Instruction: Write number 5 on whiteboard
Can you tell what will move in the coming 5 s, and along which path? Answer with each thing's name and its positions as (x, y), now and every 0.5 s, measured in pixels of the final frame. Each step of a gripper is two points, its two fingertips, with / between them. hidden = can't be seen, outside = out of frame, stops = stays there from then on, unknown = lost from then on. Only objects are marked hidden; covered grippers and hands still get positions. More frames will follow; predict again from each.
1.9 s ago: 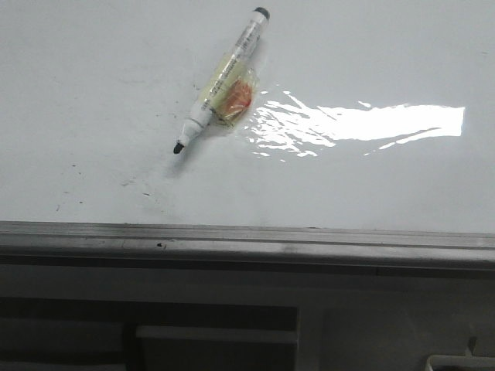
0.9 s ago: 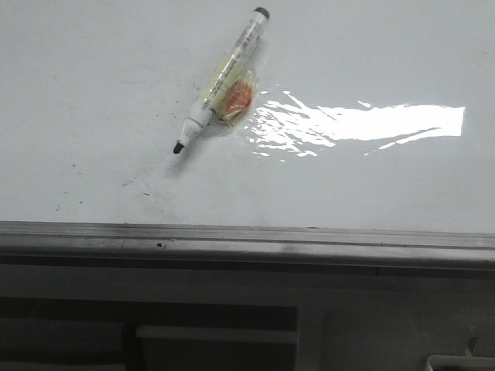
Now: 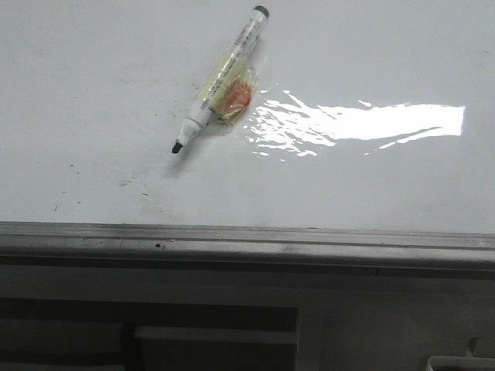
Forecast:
white marker with taped red magnet: (224, 83) (224, 83) (224, 83) (224, 83) (224, 83) (224, 83) (217, 62) (211, 40) (256, 30) (287, 23) (341, 71)
left gripper: outside outside outside (66, 54)/(16, 66) (196, 120)/(155, 43) (218, 121)/(201, 68) (192, 112)/(175, 64) (166, 102)/(149, 60) (200, 95)/(181, 36) (226, 95)/(206, 22) outside
right gripper: outside outside outside outside outside outside outside outside outside (295, 5)/(309, 0) (356, 71)/(367, 35)

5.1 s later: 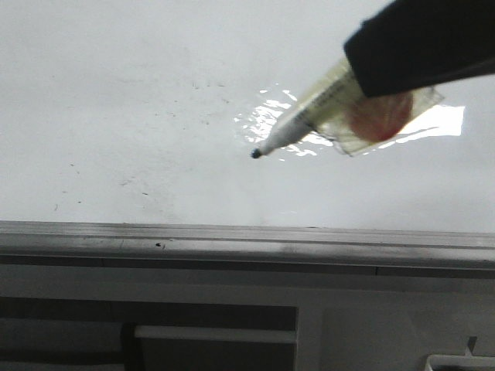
white marker with taped red magnet: (364, 94) (383, 26) (336, 23) (328, 33) (327, 68) (385, 95) (340, 136) (350, 63) (338, 47) (322, 57) (334, 54)
right gripper: (356, 71)/(367, 35) (386, 11)/(390, 0) (325, 15)/(334, 0) (314, 23)/(325, 6) (311, 58)/(323, 37) (372, 84)/(386, 60) (325, 125)/(341, 79) (334, 52)/(347, 25) (322, 37)/(335, 14) (305, 48)/(319, 23) (317, 45)/(331, 21)

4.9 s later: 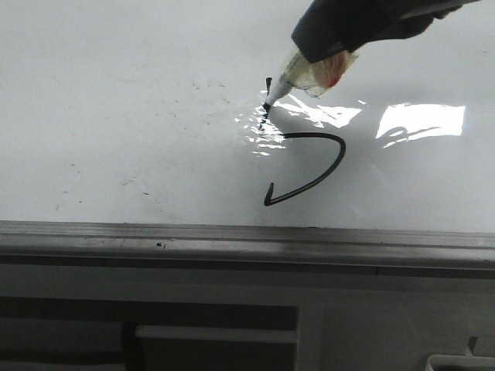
white marker with taped red magnet: (319, 59) (392, 38) (333, 13) (224, 10) (213, 50) (197, 58) (184, 55) (163, 24) (162, 74) (165, 95) (168, 104)
left gripper: outside outside outside (118, 87)/(108, 29) (196, 126)/(159, 46) (191, 124)/(159, 56) (190, 119)/(159, 58) (183, 72)/(155, 21) (178, 116)/(163, 57) (180, 130)/(183, 79) (187, 128)/(187, 72)
right gripper: (302, 49)/(316, 25) (377, 27)/(389, 7) outside (184, 3)/(197, 0) (176, 36)/(186, 4) (165, 45)/(170, 8) (173, 59)/(164, 8) outside outside outside outside

